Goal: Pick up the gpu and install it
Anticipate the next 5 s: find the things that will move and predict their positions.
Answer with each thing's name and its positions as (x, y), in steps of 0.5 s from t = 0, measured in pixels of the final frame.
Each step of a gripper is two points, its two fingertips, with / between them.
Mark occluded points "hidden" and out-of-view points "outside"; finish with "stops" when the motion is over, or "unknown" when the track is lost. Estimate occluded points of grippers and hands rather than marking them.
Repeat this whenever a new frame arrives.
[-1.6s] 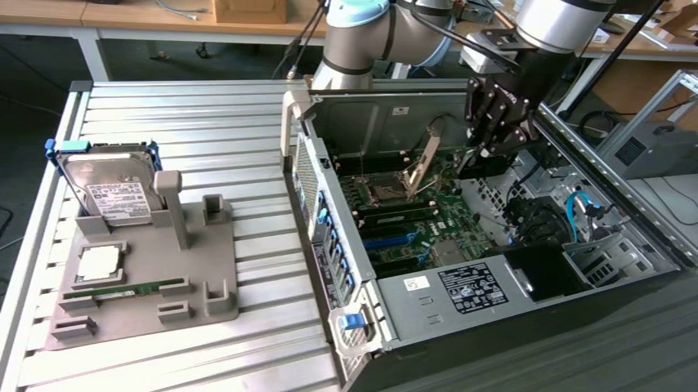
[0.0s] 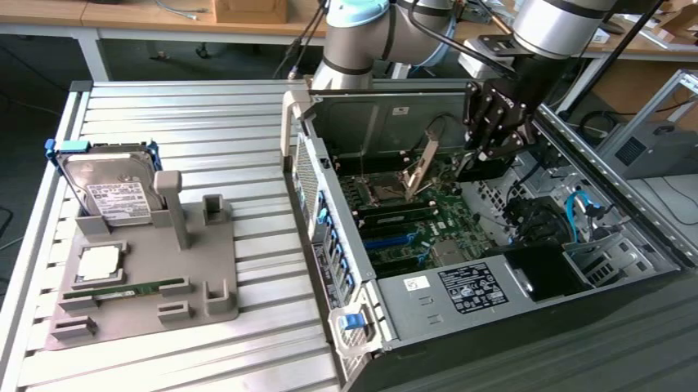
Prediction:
gripper: (467, 158)/(473, 166) (466, 159)/(472, 168) (466, 160)/(471, 169) (465, 162)/(471, 170) (464, 163)/(470, 172) (464, 165)/(470, 173) (463, 166)/(469, 174) (463, 168)/(469, 176) stops

